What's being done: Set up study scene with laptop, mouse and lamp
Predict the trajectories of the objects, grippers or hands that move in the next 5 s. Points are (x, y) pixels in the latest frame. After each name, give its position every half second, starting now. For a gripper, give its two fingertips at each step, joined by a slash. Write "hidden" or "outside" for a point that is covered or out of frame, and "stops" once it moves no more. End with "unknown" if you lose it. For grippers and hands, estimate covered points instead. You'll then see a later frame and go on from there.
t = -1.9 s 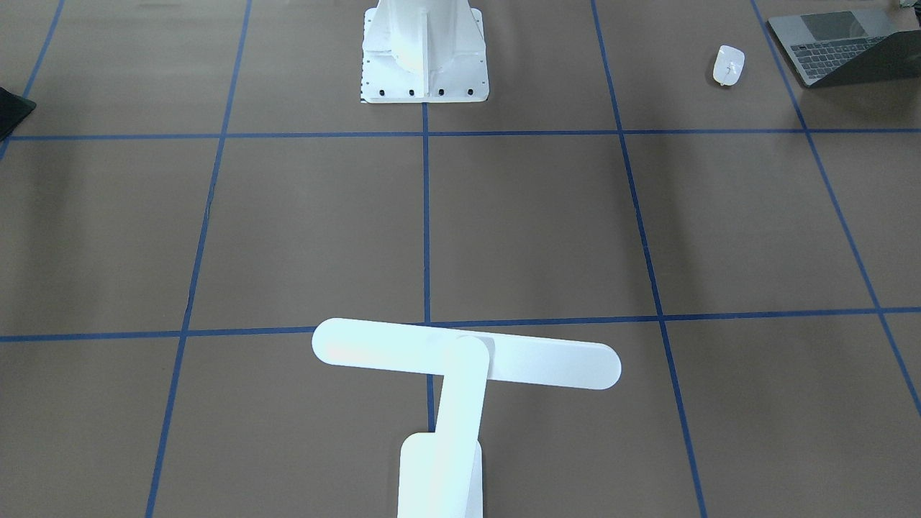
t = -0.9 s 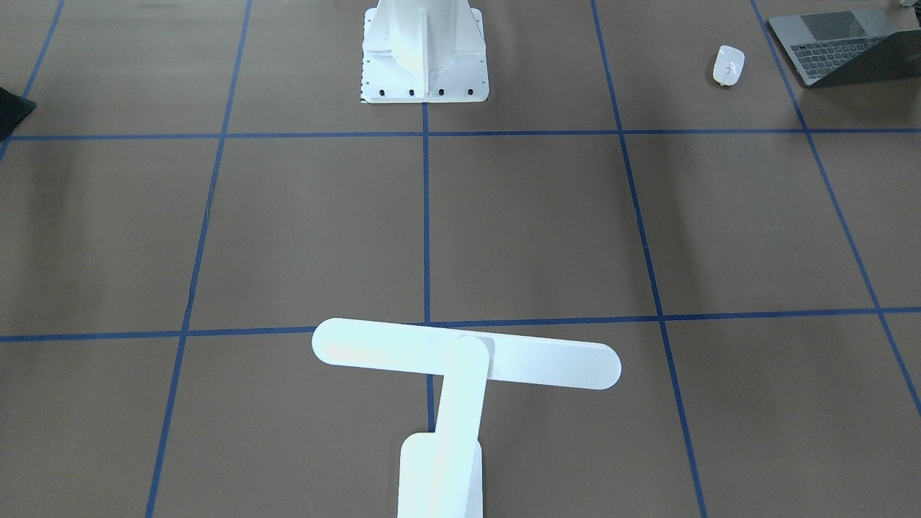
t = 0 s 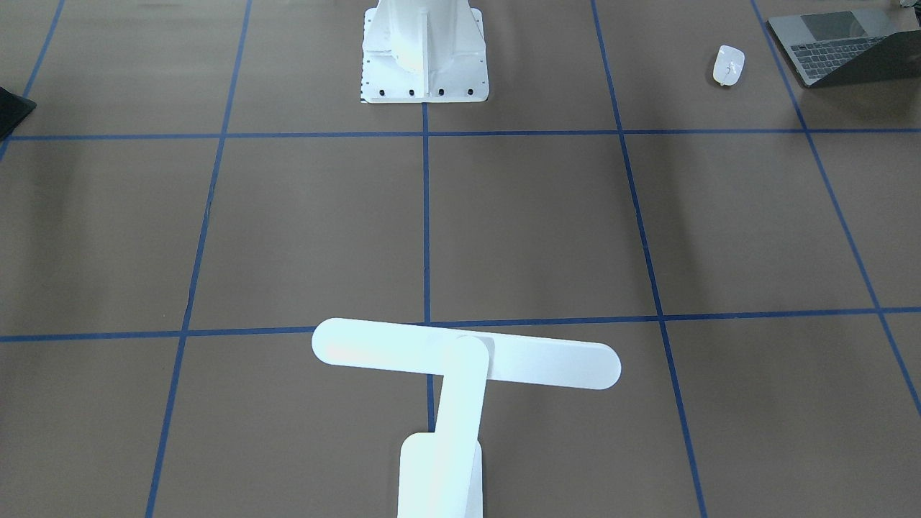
grey laptop: (855, 49) (855, 49) (855, 49) (855, 49) (855, 49) (855, 49) (855, 49) (855, 49) (858, 51) (875, 68) (890, 87)

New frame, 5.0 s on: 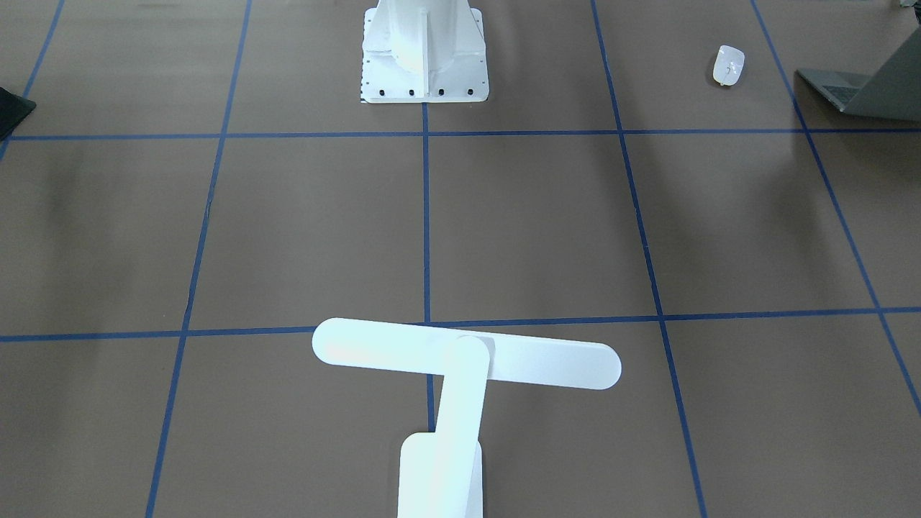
grey laptop: (891, 85) (863, 145) (821, 197) (683, 182) (565, 175) (518, 197) (471, 219) (443, 246) (441, 263) (445, 282) (445, 294)
robot's left gripper: outside outside (906, 174)/(907, 178) (708, 167)/(709, 171) (556, 141)/(556, 144) (479, 156)/(479, 160) (445, 198)/(444, 201) (433, 244)/(432, 247) (428, 275)/(428, 279) (436, 295)/(436, 299) (433, 313)/(433, 316)

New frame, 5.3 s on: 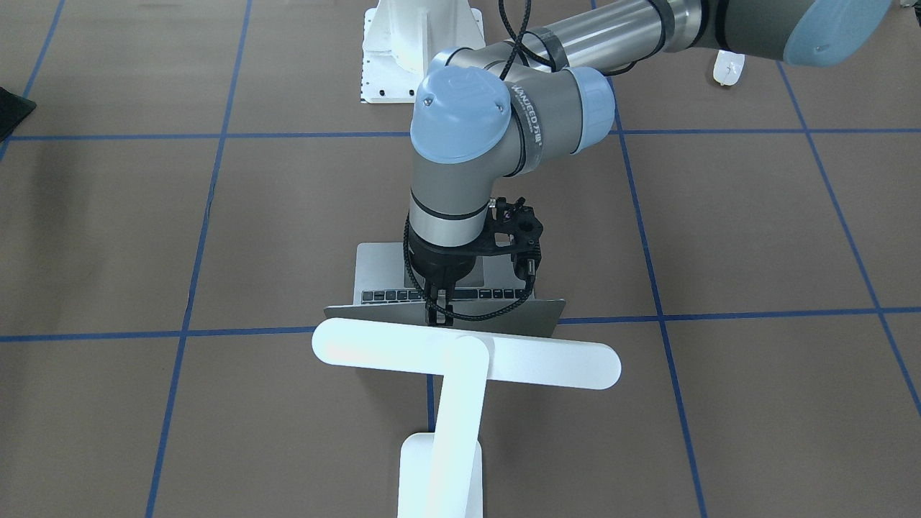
robot's left gripper: (434, 316)/(434, 320) (437, 320)/(437, 323) (439, 316)/(439, 330) (462, 292)/(465, 339) (570, 240)/(571, 285) (699, 199)/(682, 235) (830, 188)/(788, 209) outside/(880, 177) outside/(920, 159) outside/(912, 143) outside/(911, 133)

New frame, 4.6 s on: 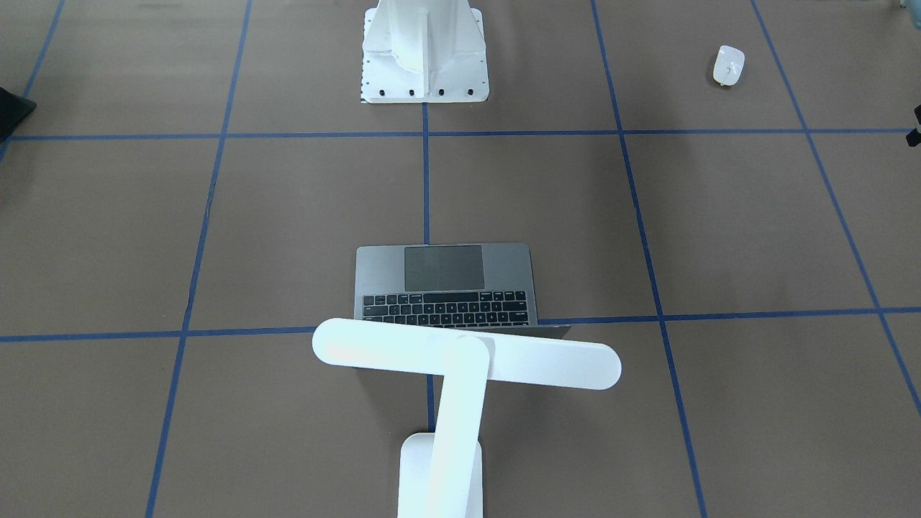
robot's left gripper: outside/(912, 141) outside/(911, 133) outside/(911, 131) outside/(910, 129) outside/(910, 127) outside/(910, 125) outside/(910, 124) outside/(910, 122) outside/(910, 119) stops

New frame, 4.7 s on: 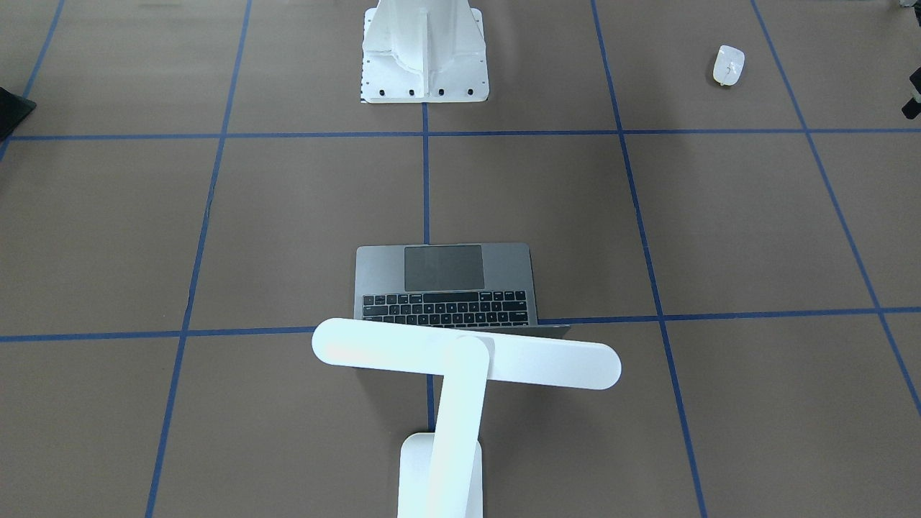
black mouse pad: (9, 111) (9, 111) (9, 112) (10, 116) (10, 120) (13, 136) (21, 170) (46, 197) (114, 208) (182, 218) (224, 230)
robot's left gripper: outside/(909, 115) outside/(908, 110) outside/(907, 107) stops
robot's right gripper: outside outside outside outside outside outside outside (39, 193)/(38, 194) (139, 201)/(139, 201) (209, 228)/(208, 228) (257, 250)/(257, 250)

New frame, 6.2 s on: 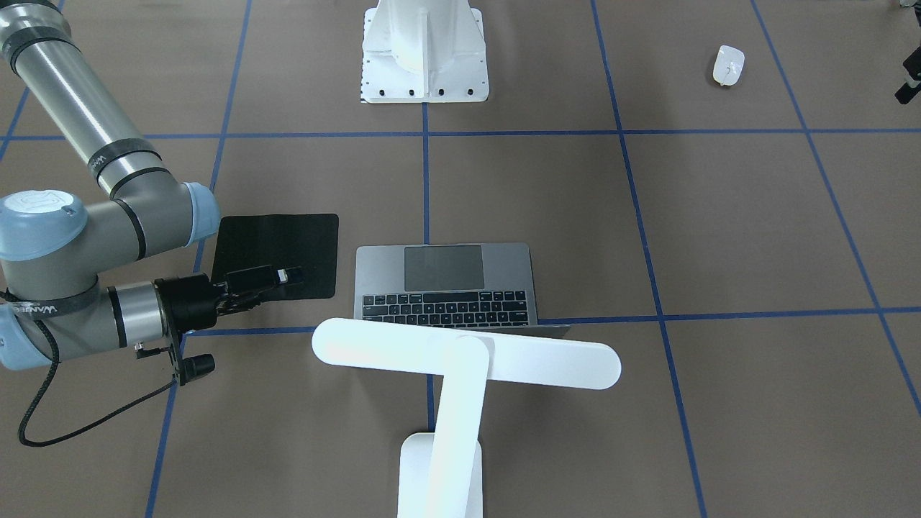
robot's left gripper: outside/(903, 100) outside/(903, 100) outside/(902, 99) outside/(902, 98) outside/(902, 98) outside/(901, 99) outside/(897, 106) (883, 102)/(833, 93) (839, 93)/(793, 78) (818, 98)/(772, 82) (791, 101)/(747, 85)
robot's right gripper: (304, 274)/(288, 289) (293, 290)/(280, 305) (227, 288)/(210, 301) (163, 284)/(141, 286) (76, 264)/(42, 263) outside outside outside outside outside outside

